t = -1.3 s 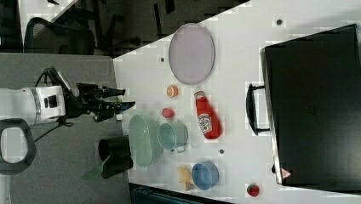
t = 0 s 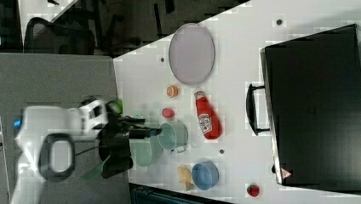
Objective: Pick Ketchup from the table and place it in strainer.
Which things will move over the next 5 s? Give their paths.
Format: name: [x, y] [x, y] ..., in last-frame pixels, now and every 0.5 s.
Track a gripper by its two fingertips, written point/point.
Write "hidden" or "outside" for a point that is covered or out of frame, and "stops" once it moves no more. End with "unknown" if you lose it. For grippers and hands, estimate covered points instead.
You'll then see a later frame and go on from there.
red ketchup bottle: [207, 116] [207, 116] [207, 116] [205, 115] [202, 113] [199, 112] [165, 113] [123, 116] [130, 124] [138, 133] [145, 140]
black robot gripper: [145, 121]/[161, 131] [166, 120]/[178, 127] [187, 119]/[196, 123] [197, 119]/[204, 121] [199, 120]/[206, 122] [202, 120]/[208, 122] [171, 122]/[176, 124] [130, 126]/[134, 128] [134, 134]/[137, 136] [138, 141]/[140, 143] [141, 147]/[143, 150]

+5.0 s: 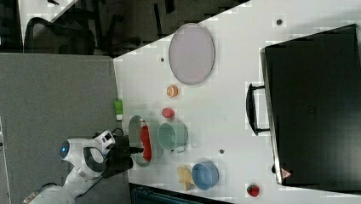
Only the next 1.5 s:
black robot gripper: [142, 148]/[143, 150] [136, 136]/[142, 144] [130, 123]/[140, 138] [125, 112]/[139, 132]

